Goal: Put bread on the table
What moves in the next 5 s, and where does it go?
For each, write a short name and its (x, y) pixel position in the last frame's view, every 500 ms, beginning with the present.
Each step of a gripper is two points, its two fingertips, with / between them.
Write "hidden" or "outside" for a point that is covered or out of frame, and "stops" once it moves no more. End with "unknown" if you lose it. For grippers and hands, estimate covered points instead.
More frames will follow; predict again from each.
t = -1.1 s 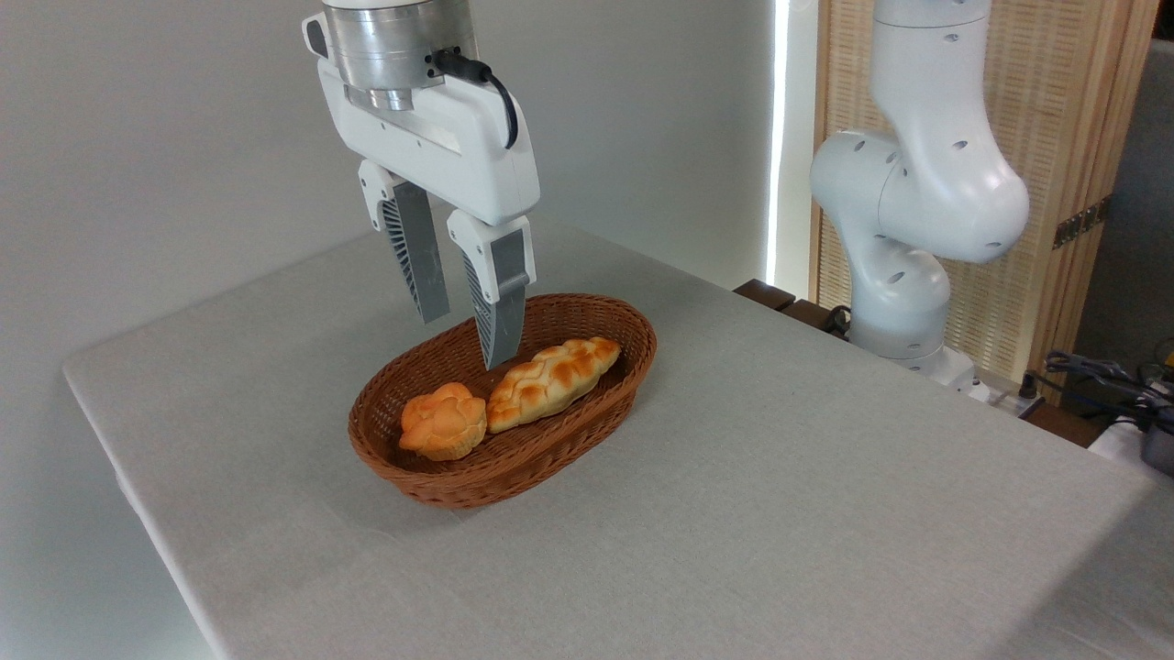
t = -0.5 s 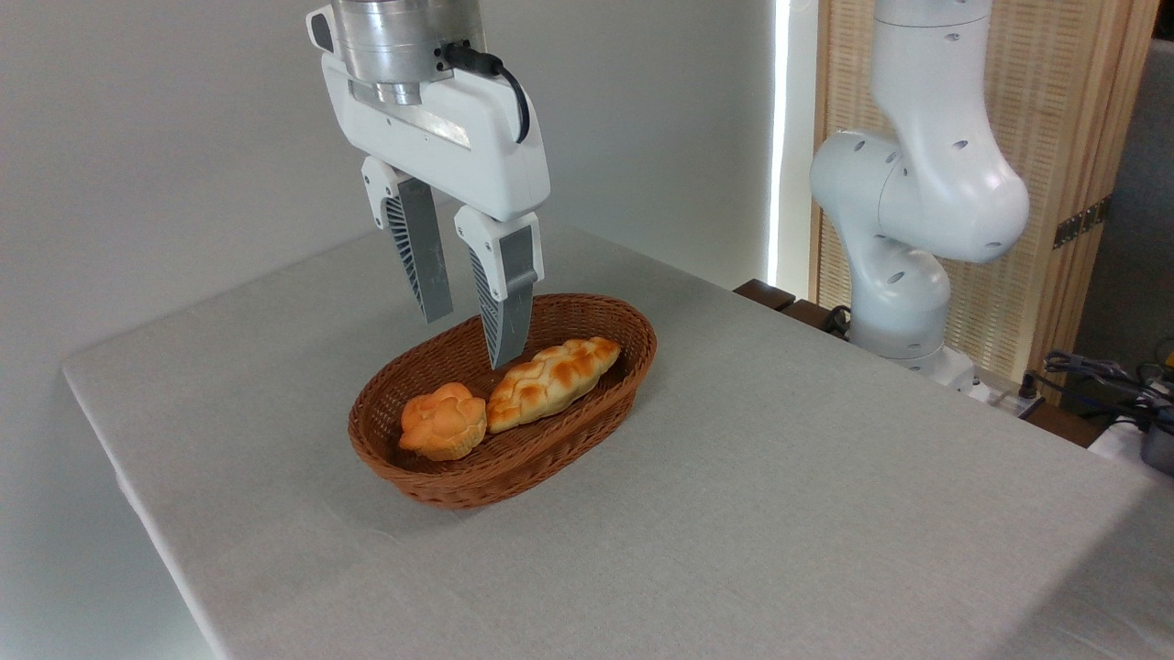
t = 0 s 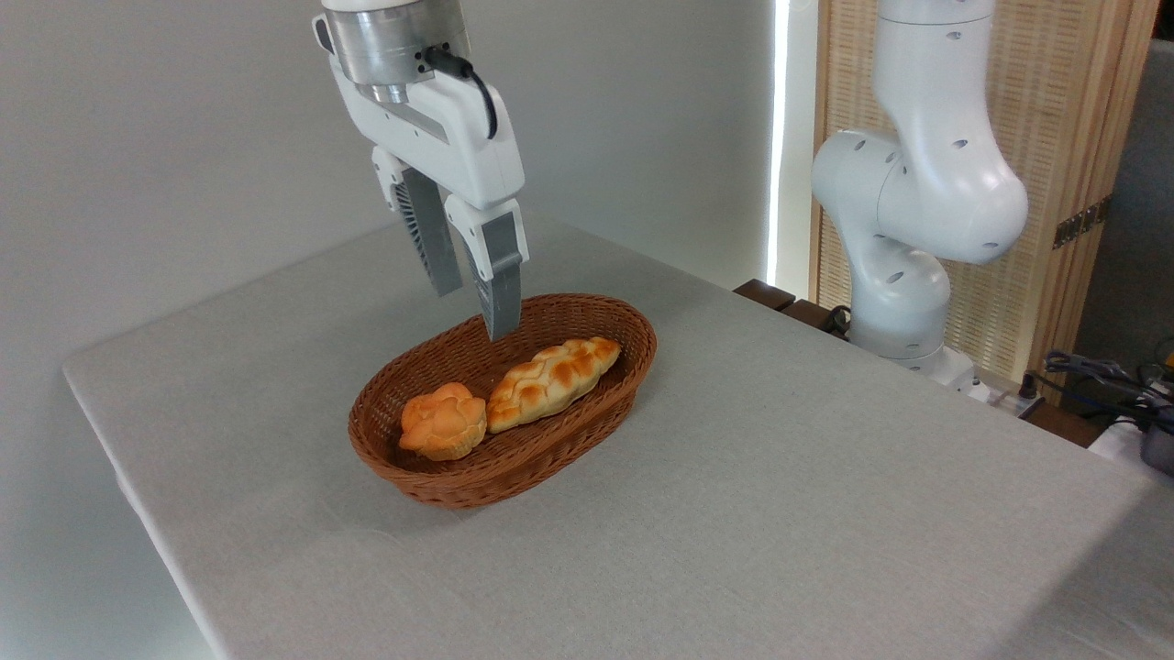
round orange bread roll: (442, 422) (442, 422) (442, 422) (443, 424) (444, 405) (448, 385) (466, 469) (468, 584) (475, 604) stops
robot gripper: (449, 293)/(503, 335) (444, 338)/(486, 379) (438, 384)/(470, 423) (440, 416)/(459, 446) (445, 400)/(456, 418) (447, 375)/(460, 392) (458, 450)/(483, 472) (453, 553)/(486, 588) (436, 552)/(494, 616) (414, 373)/(476, 434) (408, 300)/(463, 349)

